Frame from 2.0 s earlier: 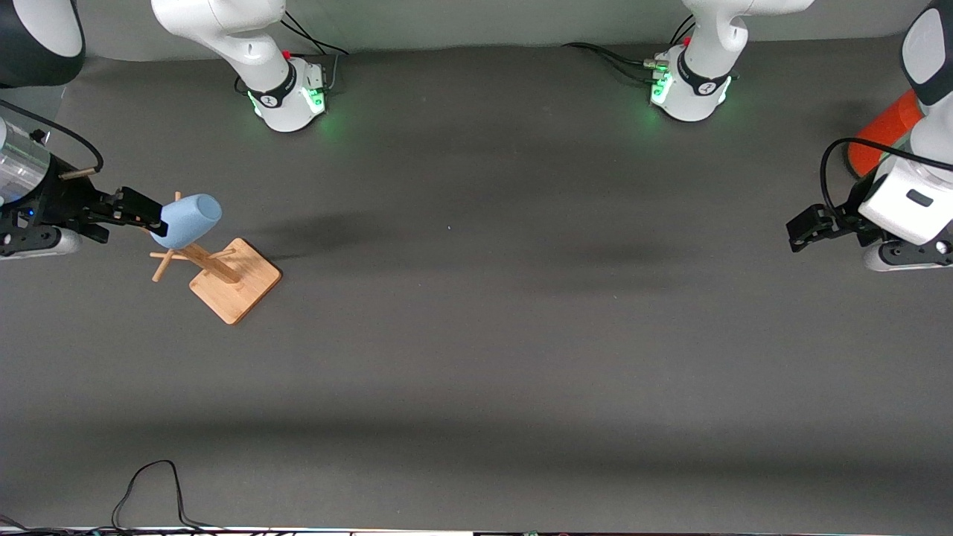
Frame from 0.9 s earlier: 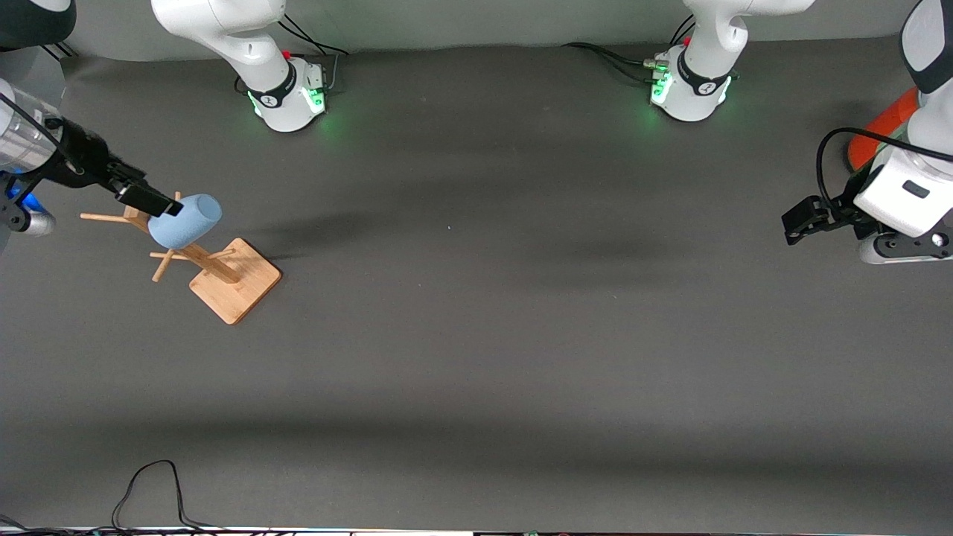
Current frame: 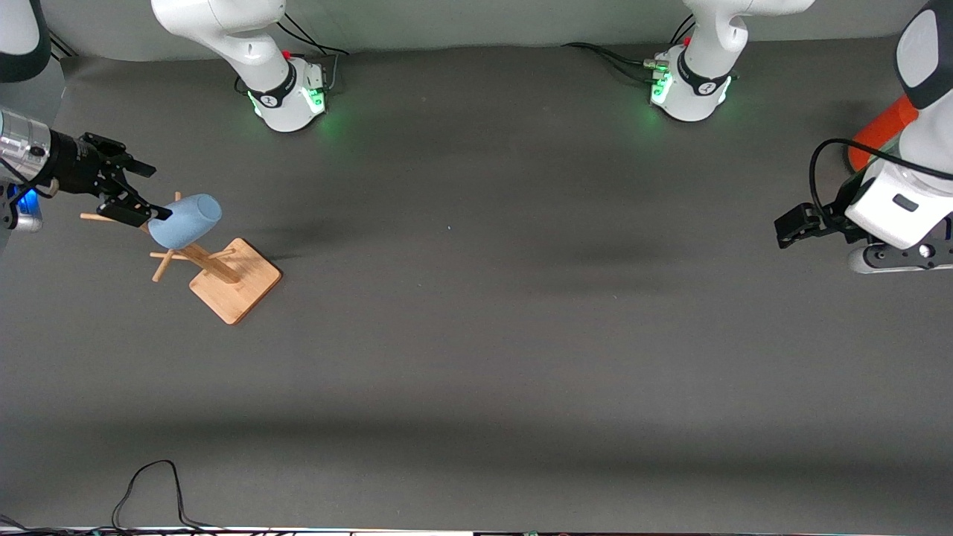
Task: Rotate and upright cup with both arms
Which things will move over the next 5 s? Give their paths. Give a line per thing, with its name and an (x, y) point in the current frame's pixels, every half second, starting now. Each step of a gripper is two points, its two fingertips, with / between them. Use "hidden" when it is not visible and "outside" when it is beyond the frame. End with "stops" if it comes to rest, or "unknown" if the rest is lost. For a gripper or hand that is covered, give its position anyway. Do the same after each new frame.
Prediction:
light blue cup: (186, 220) (186, 220) (187, 220) (188, 222) (187, 215) (205, 200) (270, 185) (398, 195) (479, 209) (494, 220) (491, 227)
robot's left gripper: (783, 243)/(845, 238) (779, 246)/(840, 241) (778, 247)/(839, 242) (781, 244)/(842, 239) (782, 241)/(843, 236) (785, 242)/(848, 237) (783, 242)/(844, 237) (780, 243)/(841, 239) (767, 267)/(827, 263) (749, 282)/(805, 279) (736, 296)/(791, 293)
robot's right gripper: (154, 173)/(169, 213) (177, 188)/(189, 227) (184, 200)/(195, 239) (191, 208)/(201, 241) (189, 201)/(198, 234) (212, 187)/(220, 221) (274, 170)/(284, 206) (399, 180)/(411, 215) (477, 197)/(487, 227) (491, 210)/(498, 239) (486, 217)/(493, 244)

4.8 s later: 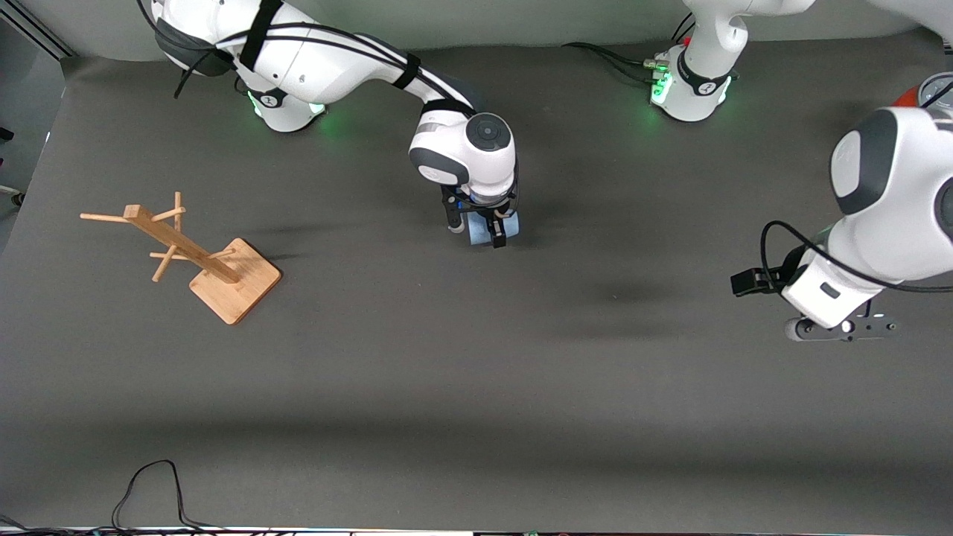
light blue cup: (493, 225) (489, 232) (494, 245) (499, 259) (502, 266) (502, 266) (502, 266) (506, 270) (507, 268) (508, 263) (511, 255)
robot's left gripper: (739, 292)/(794, 289) (727, 295)/(782, 294) (719, 294)/(774, 293) (670, 290)/(723, 290) (542, 294)/(589, 285) (471, 293)/(512, 280) (485, 284)/(522, 277) (505, 284)/(528, 285) (516, 279)/(529, 280) (504, 273)/(537, 275) (516, 269)/(524, 269)
robot's right gripper: (488, 214)/(495, 242) (484, 217)/(492, 249) (470, 205)/(489, 239) (381, 211)/(415, 243) (247, 220)/(292, 242) (124, 222)/(176, 231) (119, 220)/(172, 226) stops

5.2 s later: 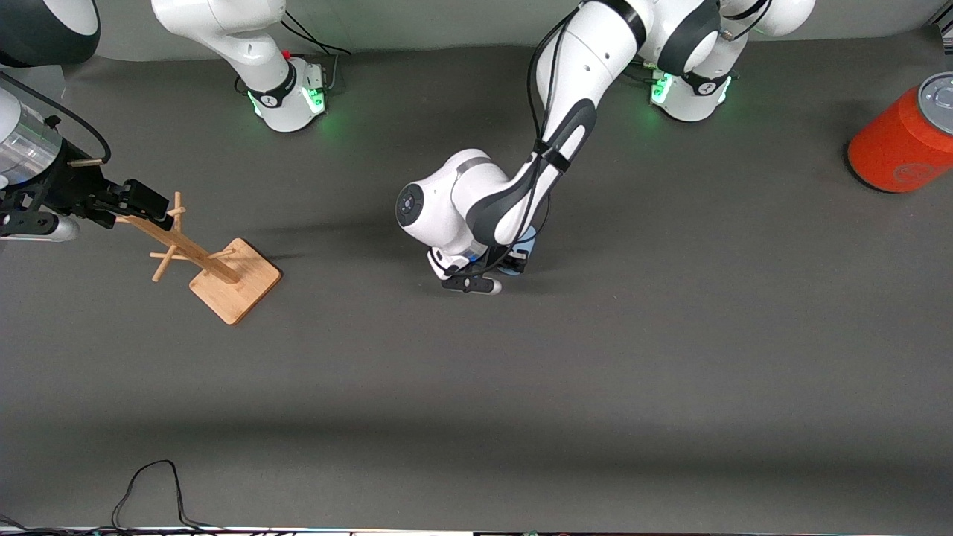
light blue cup: (512, 252) (510, 258) (492, 298) (475, 309) (491, 297) (480, 286) (487, 297) (501, 322) (509, 322) (506, 314) (486, 311)
robot's left gripper: (519, 268)/(521, 268) (521, 279)/(523, 279) (513, 317)/(515, 317) (496, 322)/(497, 322) (511, 303)/(512, 303) (498, 290)/(499, 289) (479, 286)/(507, 285) (469, 281)/(511, 279) (507, 321)/(549, 314) (532, 338)/(571, 329) (519, 314)/(556, 303)

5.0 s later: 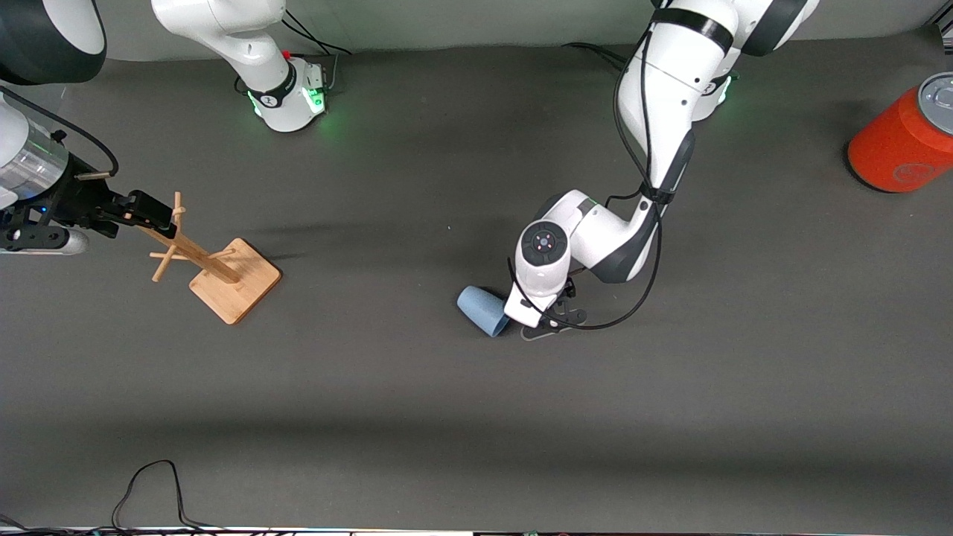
light blue cup: (484, 311) (484, 312) (484, 313) (484, 313) (485, 312) (488, 310) (490, 308) (486, 293) (467, 282) (467, 281) (476, 281)
robot's left gripper: (519, 313)/(555, 302) (519, 313)/(556, 300) (517, 330)/(548, 309) (498, 329)/(523, 303) (482, 311)/(500, 292) (482, 297)/(485, 294) (502, 301)/(504, 300) (502, 287)/(505, 286) (479, 278)/(481, 277) (478, 280)/(486, 276) (496, 296)/(535, 276)

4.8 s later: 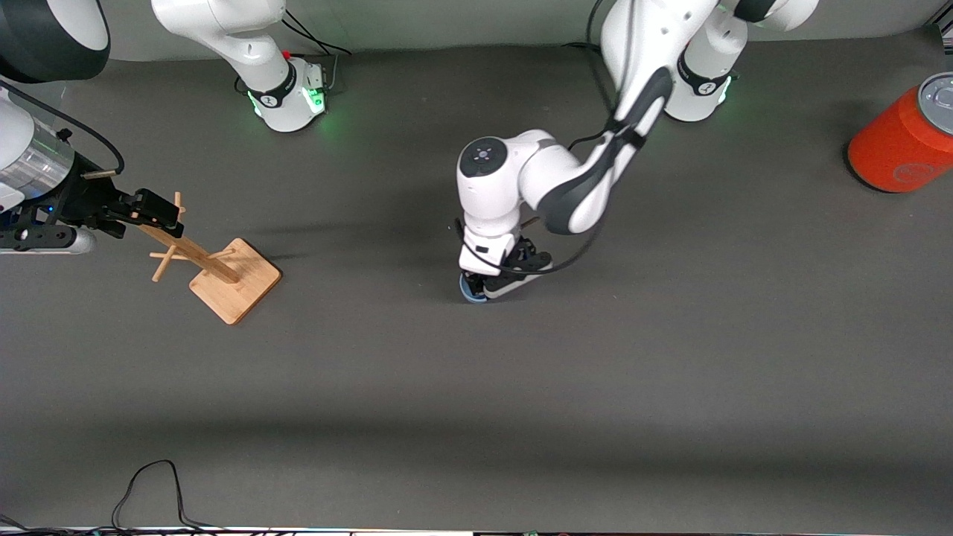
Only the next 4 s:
robot's left gripper: (486, 294)/(514, 280) (547, 302)/(594, 281) (690, 311)/(746, 298) (762, 282)/(825, 275) (815, 256)/(879, 249) (811, 252)/(875, 245) (813, 248)/(877, 241) (826, 241)/(892, 233) (825, 244)/(889, 236)

